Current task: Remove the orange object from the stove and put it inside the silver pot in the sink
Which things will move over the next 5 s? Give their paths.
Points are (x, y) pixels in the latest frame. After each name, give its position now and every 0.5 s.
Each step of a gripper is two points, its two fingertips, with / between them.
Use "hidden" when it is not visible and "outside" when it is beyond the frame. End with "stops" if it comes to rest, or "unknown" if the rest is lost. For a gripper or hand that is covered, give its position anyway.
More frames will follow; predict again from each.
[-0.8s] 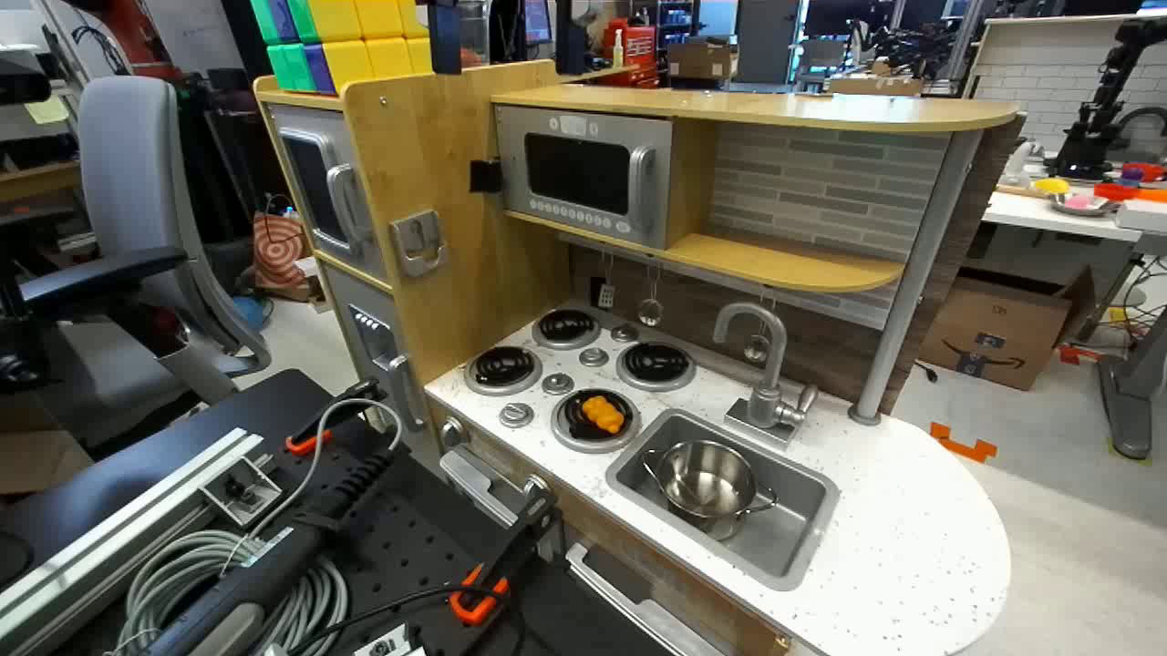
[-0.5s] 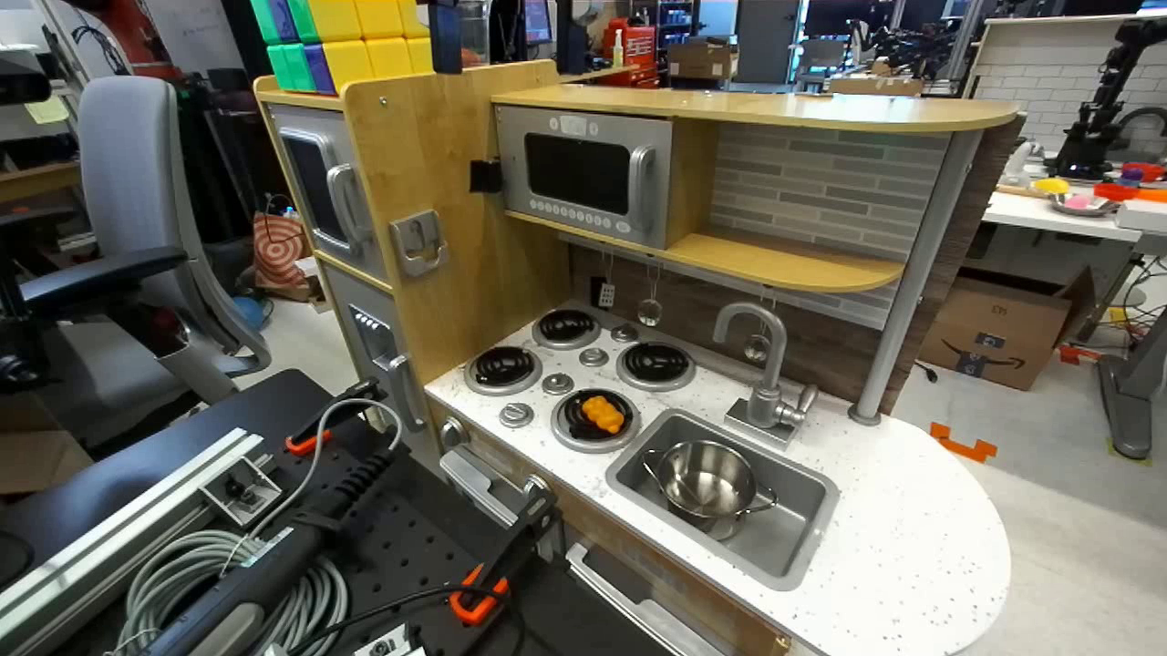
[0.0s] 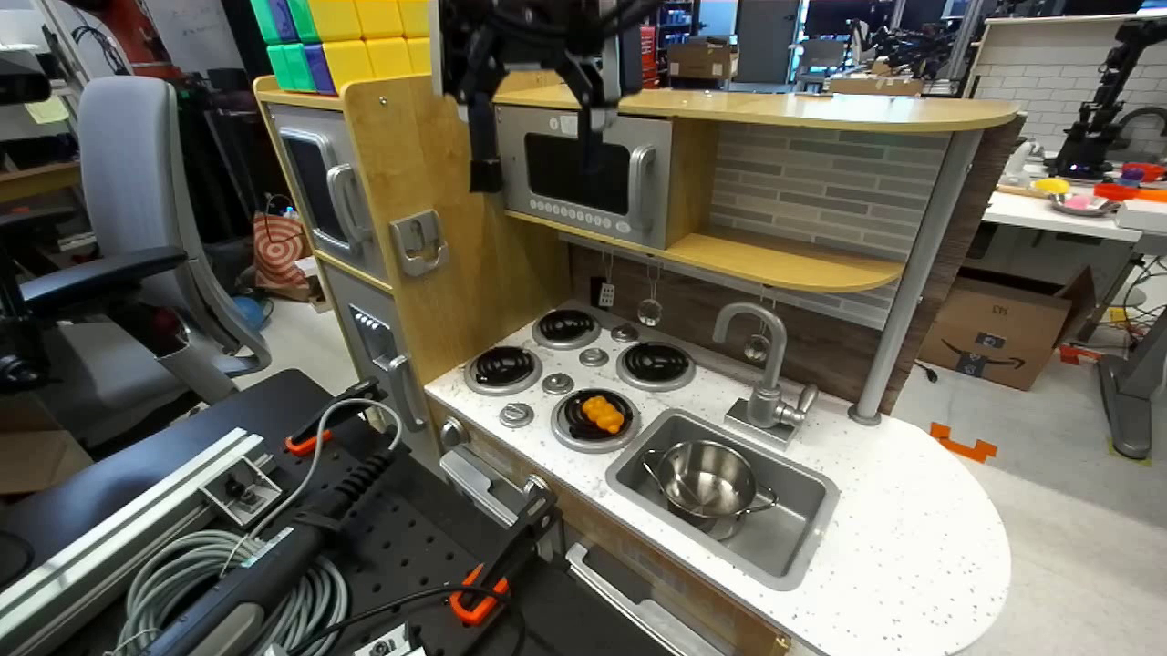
gripper: (590, 169)/(492, 161) (602, 307)/(526, 287) (592, 319)/(518, 299) (578, 338)/(519, 310) (569, 364)/(539, 335) (589, 389)/(574, 358) (603, 403)/(592, 373) (631, 413)/(594, 392) (665, 407)/(611, 394) (693, 413)/(627, 411) (713, 392)/(640, 404)

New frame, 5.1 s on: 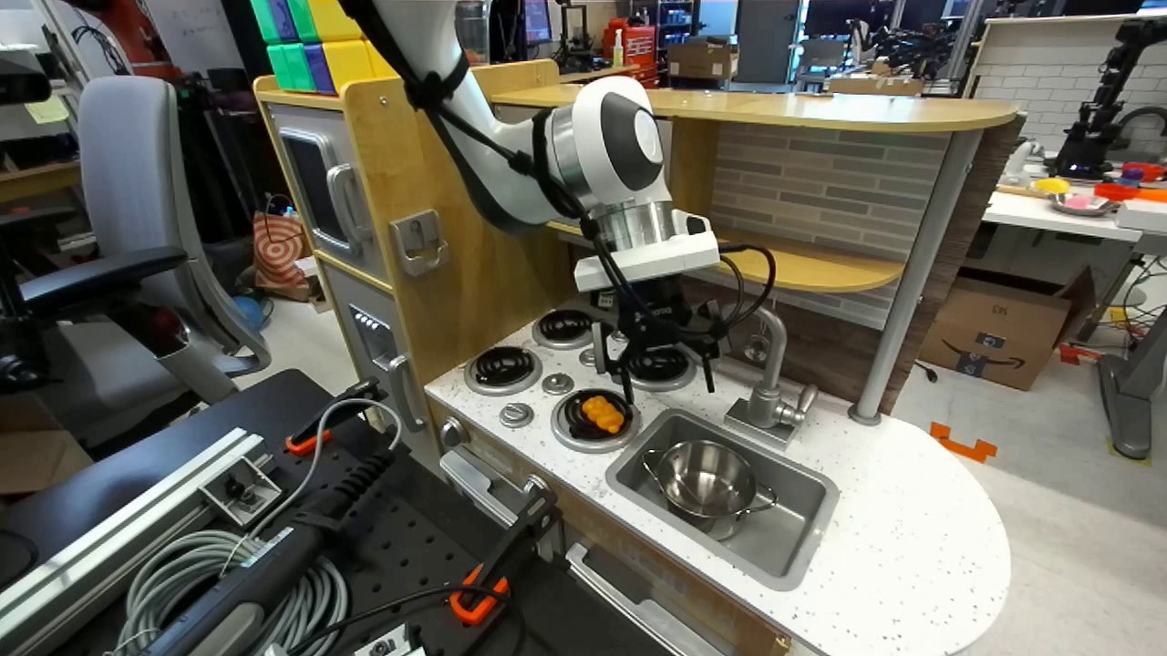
orange toy: (602, 414) (602, 414) (602, 414) (602, 414) (607, 410) (613, 405) (620, 401) (666, 420) (700, 440) (707, 469) (706, 493)
gripper: (711, 389)/(637, 402) (700, 395)/(629, 406) (654, 420)/(592, 425) (636, 424)/(577, 427) (624, 417)/(575, 420) (619, 418)/(603, 418) (634, 425)/(628, 424) (680, 449)/(674, 447) (710, 472)/(705, 468) (720, 492)/(715, 488) (732, 509)/(707, 488)

